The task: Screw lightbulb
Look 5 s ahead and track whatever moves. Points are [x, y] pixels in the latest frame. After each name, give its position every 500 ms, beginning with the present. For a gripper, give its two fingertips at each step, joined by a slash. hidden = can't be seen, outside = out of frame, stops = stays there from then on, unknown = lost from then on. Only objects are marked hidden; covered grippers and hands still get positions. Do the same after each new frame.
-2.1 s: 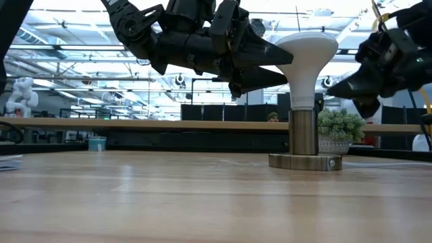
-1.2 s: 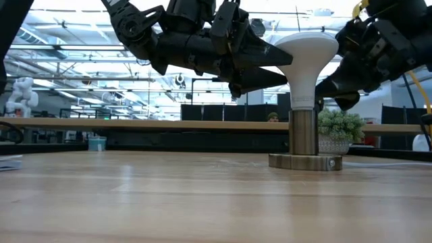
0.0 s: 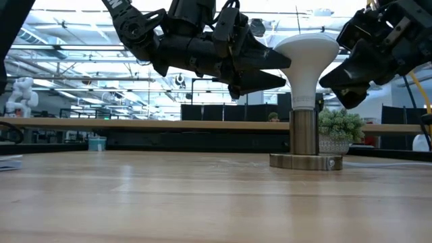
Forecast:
robot's left gripper: [286, 82]/[290, 65] [285, 86]/[288, 69] [284, 87]/[288, 70] [281, 89]/[285, 74] [280, 90]/[285, 75] [282, 89]/[285, 72] [281, 89]/[286, 72] [280, 91]/[284, 74] [275, 104]/[281, 88] [283, 90]/[291, 73] [279, 92]/[288, 76]
robot's right gripper: [320, 83]/[320, 83] [311, 80]/[311, 80] [314, 81]/[314, 81] [316, 81]/[316, 81] [326, 83]/[326, 83] [312, 80]/[312, 80] [313, 80]/[313, 80] [317, 79]/[317, 79] [319, 85]/[319, 85] [317, 84]/[317, 84] [320, 82]/[320, 82]

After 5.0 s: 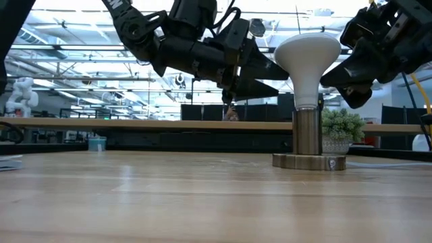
robot's left gripper: [279, 92]/[288, 76] [281, 91]/[288, 76] [282, 89]/[289, 73] [280, 90]/[288, 75] [276, 93]/[285, 79] [274, 102]/[281, 88] [283, 91]/[292, 74] [282, 85]/[294, 68] [279, 92]/[290, 77] [275, 96]/[286, 84] [268, 109]/[278, 100]
robot's right gripper: [320, 82]/[320, 82] [323, 97]/[323, 97] [313, 82]/[313, 82] [314, 82]/[314, 82] [318, 80]/[318, 80] [318, 81]/[318, 81] [316, 84]/[316, 84] [315, 82]/[315, 82] [318, 79]/[318, 79] [321, 78]/[321, 78] [326, 83]/[326, 83]

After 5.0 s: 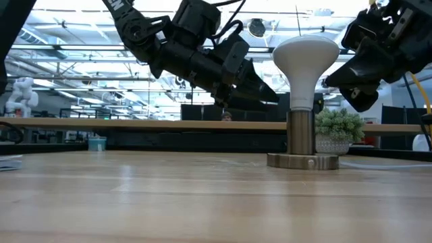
robot's left gripper: [268, 109]/[278, 100] [272, 106]/[283, 94] [272, 94]/[288, 80] [260, 111]/[276, 103] [255, 120]/[269, 114] [265, 109]/[279, 97] [275, 95]/[287, 83] [283, 87]/[283, 87] [290, 89]/[290, 89] stops
robot's right gripper: [326, 83]/[326, 83] [317, 96]/[317, 96] [315, 93]/[315, 93] [366, 123]/[366, 123] [353, 130]/[353, 130] [318, 116]/[318, 116] [308, 108]/[308, 108] [306, 109]/[306, 109] [303, 103]/[303, 103] stops

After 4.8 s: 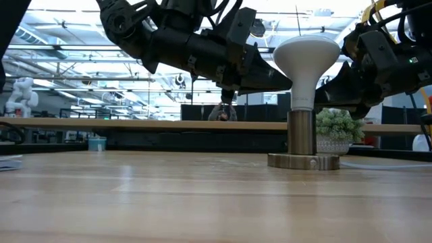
white light bulb: [304, 70] [305, 70] [307, 67] [303, 67] [301, 68] [302, 68] [310, 53] [327, 42] stops
brushed metal lamp base: [302, 144] [302, 144] [305, 144] [301, 144] [300, 144] [303, 144] [311, 144] [334, 145] stops
robot's left gripper: [291, 85]/[291, 85] [289, 88]/[289, 88] [286, 93]/[286, 93] [299, 79]/[299, 79] [295, 88]/[295, 88] [291, 95]/[291, 95] [283, 104]/[283, 104] [281, 109]/[281, 109] [276, 112]/[276, 112] [265, 78]/[265, 78] [282, 55]/[282, 55]
robot's right gripper: [303, 102]/[303, 102] [303, 101]/[303, 101] [303, 101]/[303, 101] [293, 98]/[293, 98] [293, 101]/[293, 101] [298, 100]/[298, 100] [307, 98]/[307, 98] [308, 103]/[308, 103] [350, 89]/[350, 89] [376, 22]/[376, 22] [377, 48]/[377, 48]

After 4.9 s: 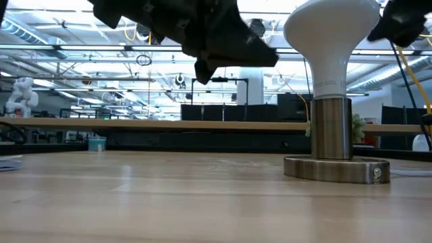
robot's left gripper: [274, 62]/[274, 62] [313, 12]/[313, 12] [360, 27]/[360, 27] [332, 75]/[332, 75] [343, 58]/[343, 58] [336, 69]/[336, 69] [334, 71]/[334, 71] [331, 77]/[331, 77] [321, 89]/[321, 89] [327, 79]/[327, 79] [323, 83]/[323, 83]
robot's right gripper: [369, 39]/[369, 39] [376, 35]/[376, 35] outside [391, 122]/[391, 122] [355, 95]/[355, 95] [350, 86]/[350, 86] [338, 79]/[338, 79] [346, 78]/[346, 78] [363, 74]/[363, 74] [346, 74]/[346, 74] [356, 72]/[356, 72]

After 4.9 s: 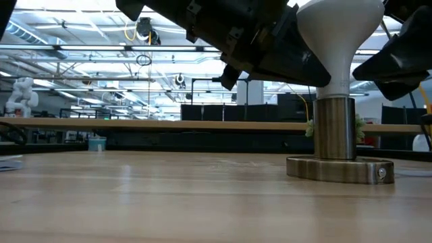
brushed metal lamp base: [338, 145] [341, 145] [343, 146] stops
robot's left gripper: [325, 81]/[325, 81] [325, 81]/[325, 81] [322, 85]/[322, 85] [318, 89]/[318, 89] [314, 94]/[314, 94] [332, 73]/[332, 73] [321, 89]/[321, 89] [314, 93]/[314, 93] [328, 77]/[328, 77] [331, 80]/[331, 80] [318, 90]/[318, 90]
robot's right gripper: [355, 75]/[355, 75] [341, 76]/[341, 76] [343, 75]/[343, 75] [361, 71]/[361, 71] [384, 74]/[384, 74] [340, 82]/[340, 82] [350, 80]/[350, 80] [371, 70]/[371, 70] [345, 90]/[345, 90] [350, 75]/[350, 75] [366, 72]/[366, 72]

